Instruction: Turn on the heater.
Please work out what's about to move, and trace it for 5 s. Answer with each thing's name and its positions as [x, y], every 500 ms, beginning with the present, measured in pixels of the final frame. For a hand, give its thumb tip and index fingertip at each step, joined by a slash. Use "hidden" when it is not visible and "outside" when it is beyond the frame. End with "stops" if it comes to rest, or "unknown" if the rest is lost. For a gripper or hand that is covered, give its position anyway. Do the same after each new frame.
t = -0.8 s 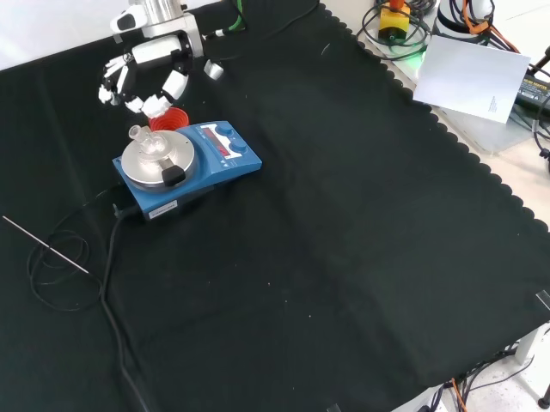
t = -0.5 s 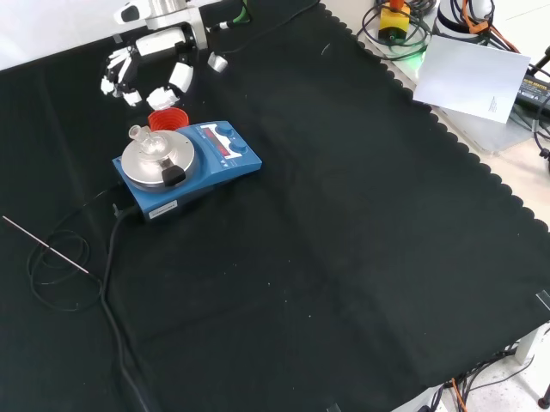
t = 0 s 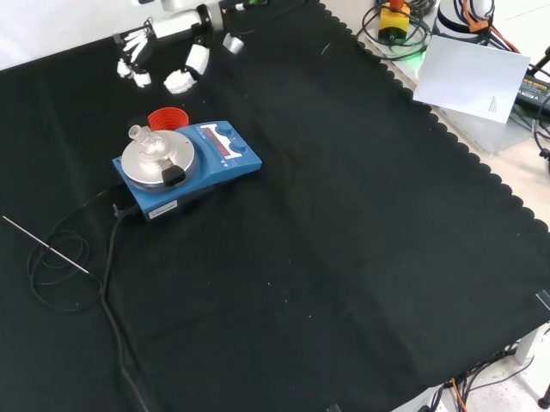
white robot hand: [170, 88]/[146, 83] [198, 78]/[174, 78] [226, 68]/[202, 72] [247, 72]/[215, 81] [265, 81]/[224, 95] [274, 90]/[231, 111] [278, 96]/[236, 120] [279, 101]/[239, 127] [279, 105]/[239, 131] [279, 107]/[239, 134] [278, 111]/[239, 137]

